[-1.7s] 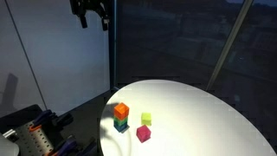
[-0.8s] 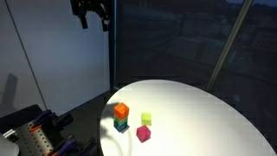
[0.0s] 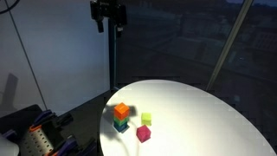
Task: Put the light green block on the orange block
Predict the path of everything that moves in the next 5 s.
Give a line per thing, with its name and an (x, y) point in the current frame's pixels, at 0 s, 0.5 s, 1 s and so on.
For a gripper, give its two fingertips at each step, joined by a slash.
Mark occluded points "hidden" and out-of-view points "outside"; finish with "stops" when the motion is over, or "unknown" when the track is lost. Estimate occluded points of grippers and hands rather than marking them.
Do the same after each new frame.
gripper: (117, 38)/(101, 33) (130, 44)/(117, 38) (140, 53)/(129, 46) (146, 65)/(136, 56) (149, 75)/(141, 65) (153, 82)/(145, 73) (154, 89)/(146, 79) (153, 94)/(145, 84) (151, 99)/(144, 88) (154, 101)/(147, 91) (154, 101)/(147, 90)

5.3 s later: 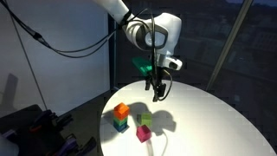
gripper: (154, 101)/(147, 90) (156, 102)/(149, 92) (157, 109)/(150, 98) (155, 115)/(149, 104) (152, 115)/(147, 104) (151, 117)/(146, 106) (150, 118)/(146, 107) (150, 118)/(146, 107) stops

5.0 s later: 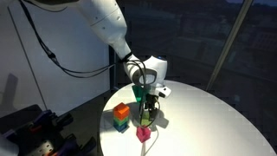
light green block: (146, 119) (146, 119) (146, 119) (146, 119) (145, 119) (148, 116) (152, 109) (155, 103) (155, 100) stops
gripper: (150, 120)/(146, 110) (151, 121)/(147, 111) (151, 123)/(147, 112) (150, 123)/(147, 116) (149, 123)/(146, 117) (153, 119)/(149, 113) (156, 112)/(153, 107) (160, 105)/(156, 100) (160, 102)/(156, 97) (159, 102)/(154, 96) (158, 102)/(153, 96)

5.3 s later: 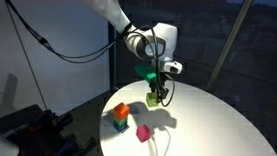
light green block: (152, 100) (153, 97) (152, 93) (149, 87) (144, 84) (139, 84) (134, 86) (129, 88) (125, 90) (123, 93) (123, 95)
gripper: (158, 102)/(153, 97) (159, 102)/(154, 96) (158, 96)/(153, 90) (155, 89)/(149, 84) (151, 87)/(145, 82) (146, 86)/(139, 81) (140, 86)/(134, 81) (136, 89)/(129, 84) (132, 93)/(125, 88) (129, 96)/(123, 91) (130, 97)/(123, 93)

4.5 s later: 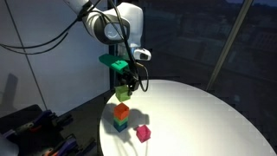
light green block: (122, 93) (123, 95) (124, 96) (122, 98) (121, 100) (121, 101) (121, 102) (121, 103) stops
gripper: (129, 96)/(123, 91) (130, 97)/(123, 93) (131, 98)/(123, 94) (129, 100)/(122, 95) (128, 102)/(121, 97) (129, 103)/(121, 98) (129, 104)/(121, 99) (128, 105)/(121, 100) (131, 105)/(120, 98) (132, 104)/(120, 96) (133, 98)/(120, 91)

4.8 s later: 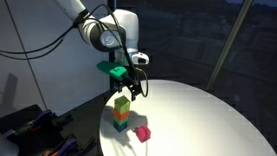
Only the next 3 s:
gripper: (133, 101)/(121, 93) (131, 96)/(118, 88) (127, 88)/(114, 81) (123, 79)/(110, 73) (119, 71)/(106, 67) (115, 67)/(103, 62) (114, 66)/(102, 62)

